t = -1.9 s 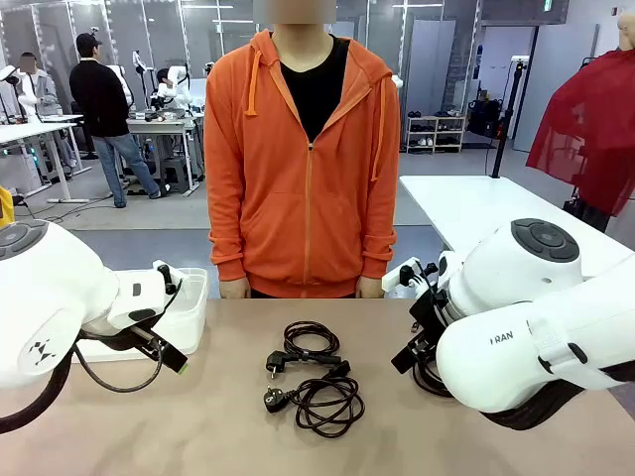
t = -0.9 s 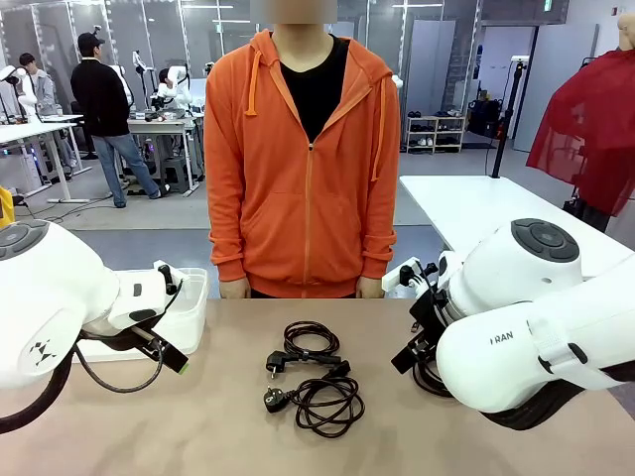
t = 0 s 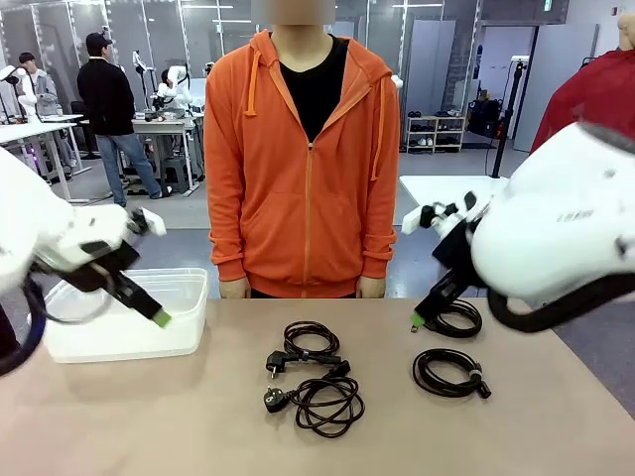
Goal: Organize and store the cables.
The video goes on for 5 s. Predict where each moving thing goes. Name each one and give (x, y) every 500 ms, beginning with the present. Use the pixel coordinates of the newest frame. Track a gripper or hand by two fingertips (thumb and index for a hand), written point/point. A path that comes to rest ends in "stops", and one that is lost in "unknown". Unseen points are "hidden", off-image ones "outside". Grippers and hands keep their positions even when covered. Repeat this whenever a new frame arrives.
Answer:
black power cord: (319, 402) (319, 402) (319, 402) (319, 402) (319, 402) (319, 402) (324, 404) (356, 321) (373, 236) (373, 214) (371, 210)
hand on the left: (248, 300)/(242, 312) (248, 300)/(242, 312) (249, 300)/(243, 312) (258, 299)/(252, 310) (276, 293)/(271, 303) (318, 297)/(314, 309) (360, 379)/(347, 396) (364, 295)/(359, 308) (366, 213)/(361, 225) (364, 200)/(363, 213) (358, 202)/(365, 221)
hand on the right: (358, 299)/(364, 311) (358, 299)/(364, 311) (359, 299)/(365, 311) (365, 298)/(371, 310) (374, 296)/(380, 307) (390, 289)/(394, 298) (396, 276)/(395, 284) (399, 284)/(400, 291) (391, 293)/(397, 298) (383, 270)/(390, 276) (381, 228)/(383, 238)
robot's left gripper: (167, 324)/(142, 304) (103, 262)/(89, 240) (48, 242)/(29, 221) (30, 234)/(6, 214) (31, 234)/(7, 215) (31, 234)/(7, 215) (31, 234)/(7, 215) (33, 234)/(10, 214) (102, 237)/(97, 205) (201, 268)/(210, 230) (257, 328)/(273, 290)
robot's right gripper: (440, 297)/(413, 321) (486, 255)/(468, 278) (535, 225)/(515, 245) (545, 225)/(524, 244) stops

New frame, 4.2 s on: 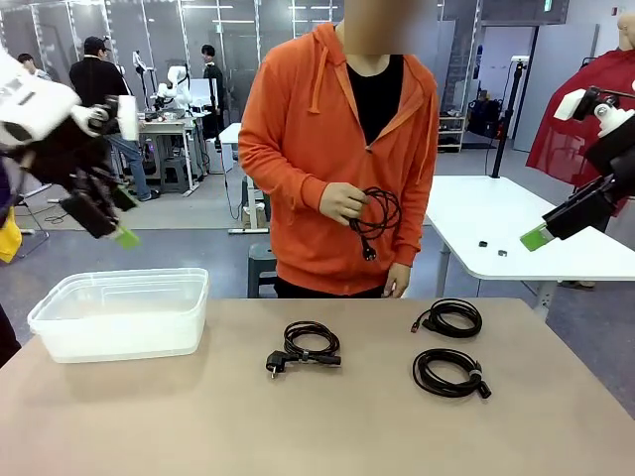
black power cord: (374, 217) (372, 213) (371, 208) (389, 210) (425, 211) (443, 217) (433, 197) (428, 182) (442, 190) (444, 200) (443, 203)
hand on the left: (367, 198)/(362, 208) (361, 201)/(364, 217) (356, 203)/(365, 225) (376, 193)/(376, 208) (423, 189)/(423, 198) (434, 201)/(427, 206) (422, 206)/(419, 213) (413, 205)/(413, 215) (417, 187)/(417, 200) (427, 188)/(426, 199) (457, 193)/(454, 211)
hand on the right: (385, 295)/(394, 298) (382, 253)/(387, 260) (380, 211)/(380, 222) (393, 194)/(390, 208) (427, 182)/(429, 191) (462, 184)/(473, 196) (458, 156)/(469, 159) (460, 137)/(471, 135) (479, 150)/(485, 157) (457, 139)/(463, 152) (449, 138)/(456, 147)
robot's left gripper: (134, 244)/(136, 210) (233, 294)/(246, 255) (263, 344)/(279, 306) (277, 329)/(290, 297) (293, 328)/(305, 301) (297, 327)/(308, 300) (300, 344)/(310, 318) (302, 366)/(308, 339) (302, 370)/(308, 343) (304, 369)/(310, 344) (305, 365)/(305, 365)

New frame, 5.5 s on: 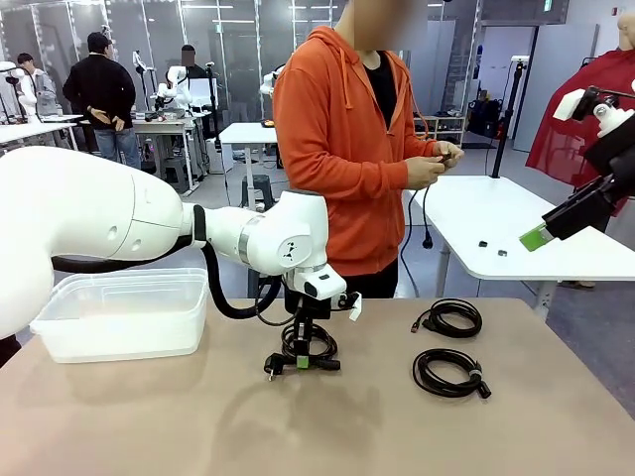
black power cord with grey strap: (304, 350) (297, 329) (272, 279) (238, 254) (142, 261) (143, 277) (144, 293) (139, 317) (136, 326) stops
black power cord: (425, 210) (420, 214) (431, 211) (417, 208) (419, 212) (423, 222) (428, 232) (425, 233) (421, 224) (415, 231) (417, 233)
hand on the left: (443, 160)/(443, 170) (448, 162)/(447, 172) (446, 163)/(446, 174) (449, 159)/(446, 169) (440, 158)/(439, 170) (435, 175)/(435, 185) (431, 193)/(431, 200) (436, 202)/(435, 212) (443, 187)/(446, 197) (447, 183)/(444, 194) (450, 188)/(448, 199)
hand on the right: (443, 152)/(449, 162) (453, 157)/(452, 167) (465, 159)/(460, 168) (453, 159)/(444, 170) (443, 173)/(452, 177) (439, 180)/(448, 186) (434, 188)/(443, 195) (435, 181)/(439, 188) (446, 184)/(447, 192) (440, 184)/(440, 197) (444, 190)/(445, 203)
robot's left gripper: (304, 365)/(305, 363) (303, 357)/(304, 352) (275, 291)/(278, 287) (240, 266)/(243, 263) (137, 274)/(142, 270) (125, 296)/(131, 291) (141, 309)/(145, 304) (140, 314)/(152, 299) (136, 312)/(154, 287) stops

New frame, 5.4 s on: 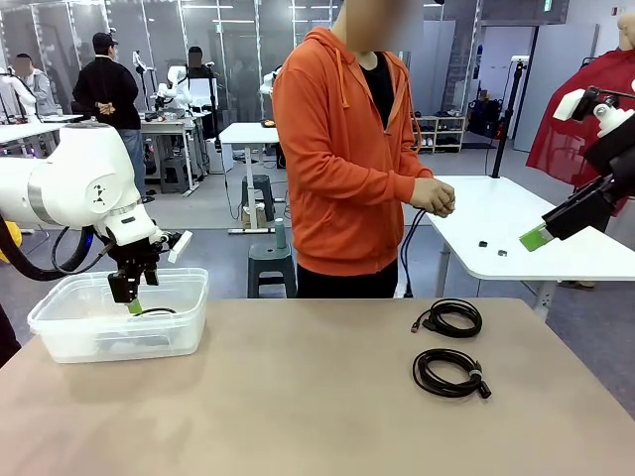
black power cord: (419, 235) (430, 238) (427, 240) (424, 238) (446, 226) (434, 207) (436, 191) (436, 184) (434, 188) (430, 195) (423, 205)
hand on the left: (452, 191)/(450, 202) (457, 189)/(456, 201) (456, 196)/(454, 206) (455, 202)/(451, 210) (451, 199)/(450, 207) (458, 180)/(461, 193) (448, 164)/(456, 176) (453, 157)/(450, 172) (452, 169)/(445, 180) (448, 179)/(440, 188) (446, 184)/(437, 194)
hand on the right: (447, 194)/(449, 207) (450, 195)/(451, 209) (448, 200)/(448, 219) (446, 206)/(447, 229) (458, 202)/(470, 213) (446, 175)/(449, 184) (446, 153)/(459, 151) (450, 149)/(466, 148) (449, 157)/(462, 156) (444, 164)/(453, 163) (436, 171)/(442, 172)
robot's left gripper: (137, 312)/(155, 286) (105, 271)/(122, 249) (77, 261)/(82, 242) (110, 286)/(95, 262) (124, 301)/(107, 275) stops

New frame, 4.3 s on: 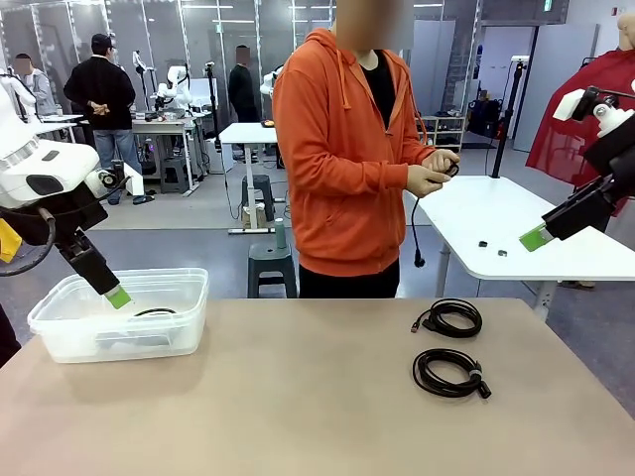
black power cord: (433, 190) (425, 201) (422, 210) (423, 216) (434, 208) (441, 201) (433, 196) (433, 189) (440, 183) (448, 184) (451, 186)
hand on the left: (449, 178)/(442, 185) (447, 182)/(437, 191) (444, 189)/(438, 199) (441, 194)/(440, 205) (440, 188)/(442, 200) (440, 182)/(443, 195) (441, 180)/(440, 191) (444, 178)/(443, 190) (453, 176)/(451, 188) (466, 181)/(461, 191) (477, 199)/(474, 206)
hand on the right: (447, 162)/(457, 161) (438, 167)/(446, 167) (434, 178)/(439, 184) (431, 187)/(435, 199) (433, 183)/(436, 195) (436, 181)/(439, 194) (441, 191)/(451, 209) (444, 185)/(457, 203) (456, 171)/(457, 182) (456, 174)/(458, 184) (453, 179)/(458, 190)

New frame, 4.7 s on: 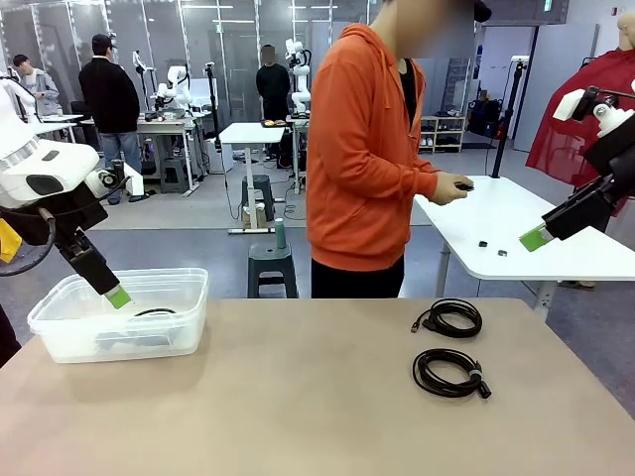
black power cord: (451, 185) (451, 187) (451, 188) (450, 192) (448, 192) (430, 190) (398, 196) (368, 198) (363, 196) (378, 198) (397, 201)
hand on the left: (472, 183)/(466, 193) (480, 209)/(479, 215) (487, 234)/(491, 237) (487, 249)/(494, 248) (474, 220)/(472, 225) (447, 197)/(442, 206) (408, 197)/(404, 206) (374, 198)/(374, 206) (373, 200)/(378, 207) (388, 198)/(392, 204) (401, 190)/(402, 197)
hand on the right: (451, 178)/(457, 187) (453, 180)/(459, 191) (455, 183)/(460, 195) (455, 186)/(459, 198) (459, 187)/(468, 199) (443, 187)/(451, 200) (409, 193)/(411, 205) (382, 200)/(380, 211) (380, 199)/(379, 212) (394, 197)/(401, 210) (411, 197)/(426, 207)

